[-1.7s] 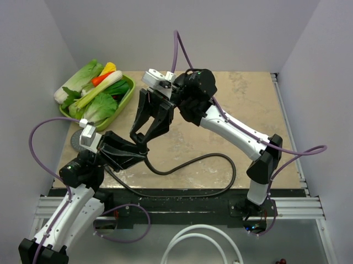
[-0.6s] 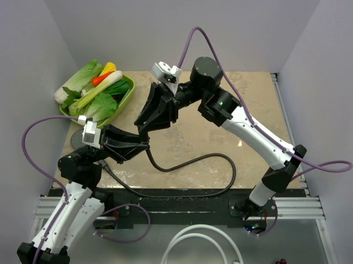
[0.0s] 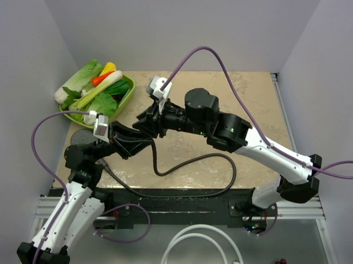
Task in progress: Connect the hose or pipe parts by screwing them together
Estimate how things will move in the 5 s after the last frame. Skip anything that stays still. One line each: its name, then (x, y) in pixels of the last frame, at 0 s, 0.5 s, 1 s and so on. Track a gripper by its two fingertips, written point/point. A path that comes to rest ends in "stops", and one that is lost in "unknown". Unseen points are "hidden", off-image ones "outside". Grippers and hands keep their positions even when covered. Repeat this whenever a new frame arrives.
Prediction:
black T-shaped valve fitting: hidden (146, 125) (145, 127) (145, 133) (145, 134) (146, 135) (146, 134) (145, 132) (144, 132) (143, 133) (141, 134)
robot's left gripper: (152, 134)/(152, 139) (151, 133)/(152, 137) (149, 133)/(150, 138) (149, 140)/(149, 145) (149, 141)/(149, 146) (149, 141)/(149, 146) (149, 138)/(149, 143) stops
robot's right gripper: (133, 125)/(136, 119) (137, 127)/(146, 118) (139, 122)/(157, 98) (157, 101)/(158, 100) (148, 115)/(148, 115) (151, 127)/(151, 127) (155, 134)/(155, 134) (149, 141)/(150, 141) (142, 146)/(142, 146) (137, 140)/(138, 135) (139, 130)/(150, 98)

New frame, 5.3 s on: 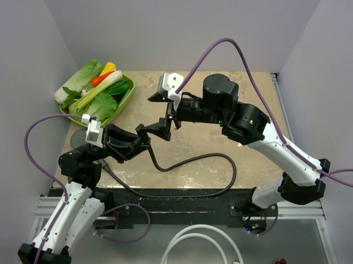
black T-shaped valve fitting: (141, 135) (140, 138) (140, 139) (149, 140) (147, 134) (146, 127) (146, 128) (149, 138) (149, 142) (149, 145) (149, 148)
robot's left gripper: (150, 139)/(150, 144) (149, 141)/(149, 146) (149, 141)/(149, 146) (150, 141)/(150, 145) (151, 138)/(151, 143) (150, 131)/(152, 135) (149, 134)/(150, 139) (149, 147)/(149, 152) (149, 152)/(148, 158) stops
robot's right gripper: (142, 128)/(148, 100) (141, 141)/(138, 119) (138, 137)/(136, 130) (152, 136)/(152, 129) (152, 130)/(153, 124) (148, 125)/(158, 119) (148, 112)/(166, 96) (138, 114)/(138, 113) (135, 131)/(135, 130) (133, 138)/(132, 137) (134, 137)/(134, 137)

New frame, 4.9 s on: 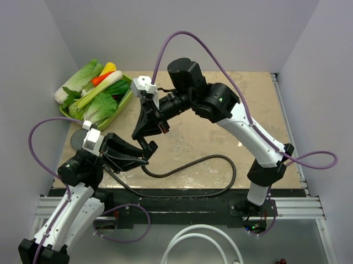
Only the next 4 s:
black T-shaped valve fitting: (148, 148) (152, 148) (157, 150) (158, 152) (161, 125) (166, 113) (170, 131) (171, 136) (170, 135)
dark flexible shower hose: (176, 177) (176, 178) (176, 178) (173, 178) (171, 172) (172, 168) (176, 168) stops
robot's left gripper: (149, 154)/(148, 160) (150, 154)/(149, 160) (150, 154)/(148, 160) (148, 150)/(147, 155) (154, 127)/(155, 131) (164, 92)/(166, 95) (165, 133)/(167, 136) (160, 135)/(168, 144) (144, 99)/(158, 111)
robot's right gripper: (133, 137)/(133, 137) (139, 140)/(139, 140) (148, 141)/(148, 141) (150, 142)/(149, 138) (172, 96)/(192, 80) (200, 105)/(223, 98) (194, 123)/(215, 118) (190, 130)/(209, 124) (189, 126)/(209, 121)

